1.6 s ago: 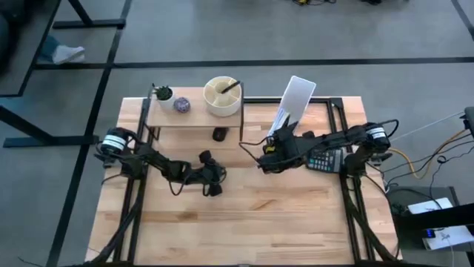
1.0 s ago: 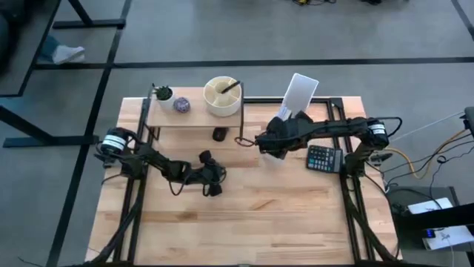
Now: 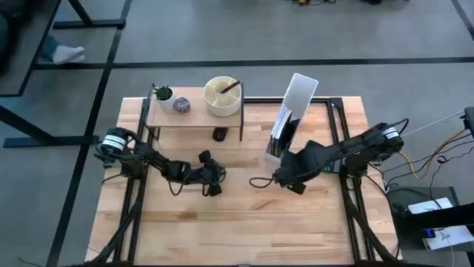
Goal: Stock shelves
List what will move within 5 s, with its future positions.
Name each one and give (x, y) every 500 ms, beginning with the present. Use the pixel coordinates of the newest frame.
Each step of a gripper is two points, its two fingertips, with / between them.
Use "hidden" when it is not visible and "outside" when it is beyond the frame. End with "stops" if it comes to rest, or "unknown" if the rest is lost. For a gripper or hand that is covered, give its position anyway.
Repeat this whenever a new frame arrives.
black calculator: (324, 159) hidden hidden hidden (298, 182) (297, 181) (294, 176) (293, 176) (293, 170) (299, 174) (300, 176)
right gripper: (293, 164)/(301, 169) (305, 163)/(313, 168) (310, 166)/(316, 172) (298, 174)/(306, 179) (279, 180)/(295, 181) (277, 181)/(292, 180) (292, 180)/(294, 177) (293, 181)/(295, 177) (294, 176)/(297, 172) (301, 179)/(303, 175) (302, 181)/(305, 177)

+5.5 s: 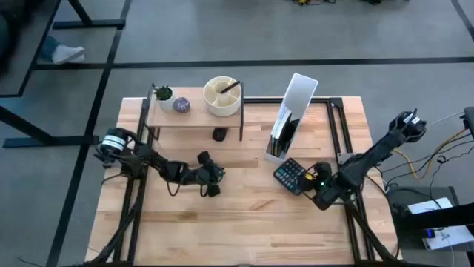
white file holder: (292, 118) (288, 117) (286, 116) (286, 116) (286, 116) (285, 115) (285, 113) stops
black calculator: (293, 177) (286, 177) (274, 183) (258, 153) (263, 144) (265, 139) (267, 133) (269, 129) (269, 126) stops
left gripper: (224, 168)/(224, 172) (224, 168)/(224, 172) (224, 168)/(224, 172) (224, 168)/(224, 172) (223, 168)/(224, 172) (222, 164)/(224, 168) (221, 160)/(223, 164) stops
right gripper: (295, 182)/(298, 178) (290, 181)/(292, 177) (278, 188)/(279, 185) (267, 151)/(269, 149) (265, 142)/(267, 139) (265, 138)/(268, 137) (266, 135)/(269, 135) (266, 132)/(270, 133) (265, 128)/(270, 129) (264, 128)/(272, 129) (265, 137)/(272, 135)

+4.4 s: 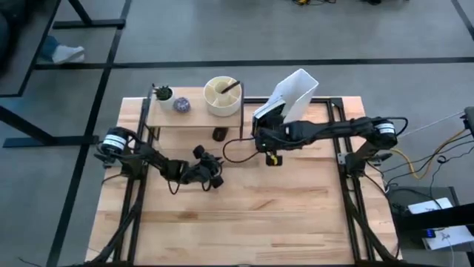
white file holder: (284, 109) (284, 109) (284, 109) (284, 109) (289, 106) (293, 103) stops
black calculator: (269, 124) (269, 124) (269, 125) (269, 125) (275, 122) (280, 120) stops
left gripper: (221, 157)/(224, 161) (222, 158)/(224, 161) (222, 158)/(224, 162) (222, 158)/(224, 162) (222, 158)/(224, 162) (225, 158)/(227, 162) (222, 146)/(223, 154) (210, 108)/(211, 127) (212, 82)/(212, 103) (218, 82)/(218, 96) (216, 85)/(216, 96)
right gripper: (264, 126)/(273, 128) (264, 135)/(272, 133) (265, 144)/(271, 139) (261, 144)/(267, 139) (267, 142)/(272, 138) (269, 153)/(274, 149) (263, 168)/(269, 164) (256, 175)/(261, 172) (252, 179)/(257, 175) (249, 182)/(253, 179) (246, 184)/(249, 180)

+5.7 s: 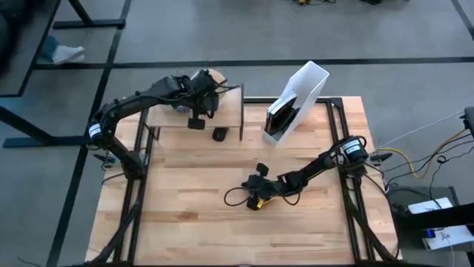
round cream desk organizer: (208, 90) (207, 116) (198, 155) (178, 195) (167, 215) (154, 234) (152, 240) (156, 236) stops
red-handled scissors: (218, 86) (217, 112) (205, 148) (185, 183) (169, 201) (157, 224) (155, 231) (160, 233) stops
left gripper: (213, 90)/(213, 95) (208, 116)/(209, 120) (197, 154)/(197, 159) (178, 193)/(178, 197) (167, 213)/(167, 217) (154, 231)/(154, 236) (152, 237)/(152, 242) (155, 235)/(156, 240) stops
right gripper: (241, 185)/(244, 182) (241, 185)/(244, 182) (238, 187)/(241, 184) (238, 192)/(239, 188) (221, 194)/(221, 189) (187, 221)/(186, 211) (169, 231)/(167, 217) (166, 231)/(164, 217) (165, 233)/(164, 221) (164, 231)/(164, 224) (164, 228)/(164, 225)

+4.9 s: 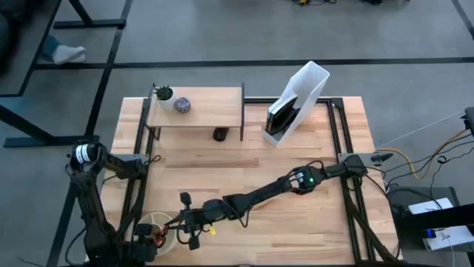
red-handled scissors: (161, 236) (161, 237) (160, 238) (156, 237) (200, 224) (216, 209) (232, 194) (244, 179) (249, 172) stops
left gripper: (155, 232)/(156, 241) (150, 230)/(153, 246) (144, 220)/(144, 243) (144, 197)/(142, 221) (154, 200)/(153, 210) (163, 191)/(163, 199) (172, 182)/(172, 188) (177, 172)/(179, 177) (179, 170)/(180, 175) (177, 160)/(182, 168) (174, 149)/(180, 160)
right gripper: (164, 228)/(164, 225) (164, 228)/(164, 225) (164, 231)/(164, 227) (159, 227)/(159, 223) (182, 222)/(181, 218) (201, 209)/(200, 205) (219, 196)/(218, 192) (234, 184)/(233, 180) (237, 180)/(236, 175) (233, 180)/(231, 172) (212, 158)/(210, 147)

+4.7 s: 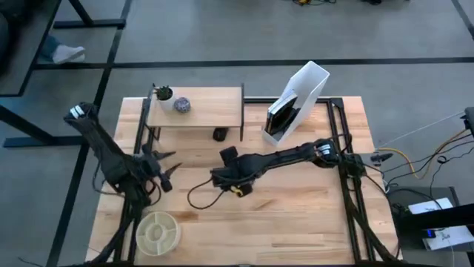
left gripper: (176, 152)/(182, 162) (173, 147)/(179, 159) (174, 148)/(181, 161) (175, 148)/(182, 162) (175, 148)/(182, 162) (176, 149)/(182, 162) (175, 147)/(182, 161) (173, 143)/(179, 157) (165, 125)/(174, 133) (150, 93)/(156, 103) (157, 87)/(156, 103)
right gripper: (230, 179)/(227, 171) (200, 143)/(199, 131) (181, 119)/(187, 102) (176, 111)/(187, 94) (177, 115)/(186, 98) (177, 115)/(184, 101) (177, 114)/(184, 103) (181, 116)/(186, 106) (187, 124)/(189, 111) (190, 156)/(190, 143) (196, 197)/(193, 183)

